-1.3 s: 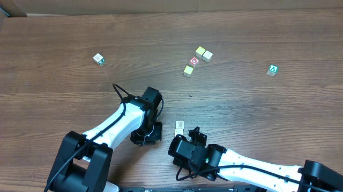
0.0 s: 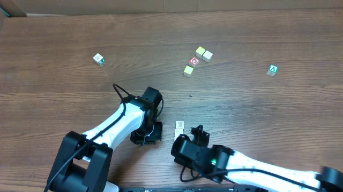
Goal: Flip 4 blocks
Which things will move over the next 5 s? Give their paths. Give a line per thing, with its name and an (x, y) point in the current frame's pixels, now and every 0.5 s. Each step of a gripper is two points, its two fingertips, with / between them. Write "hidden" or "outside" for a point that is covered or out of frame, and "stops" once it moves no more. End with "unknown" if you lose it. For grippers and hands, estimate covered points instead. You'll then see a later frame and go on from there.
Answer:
robot's left gripper: (153, 142)/(153, 142) (156, 106)/(157, 106) (113, 131)/(113, 131) outside outside outside (54, 178)/outside (87, 112)/(123, 122) (87, 106)/(119, 109) (88, 112)/(117, 109) (89, 115)/(118, 112)
robot's right gripper: (182, 155)/(182, 155) (210, 146)/(215, 147) (225, 107)/(257, 109) (233, 102)/(268, 105) stops

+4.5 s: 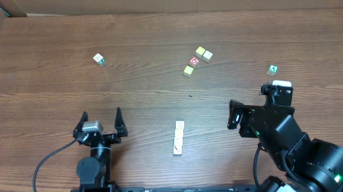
robot's right gripper: (233, 103)/(267, 106) (233, 103)/(267, 106) (233, 103)/(267, 106) (233, 103)/(267, 106) (281, 93)/(311, 108) (277, 105)/(305, 109) (259, 104)/(284, 105) (252, 107)/(276, 108) stops

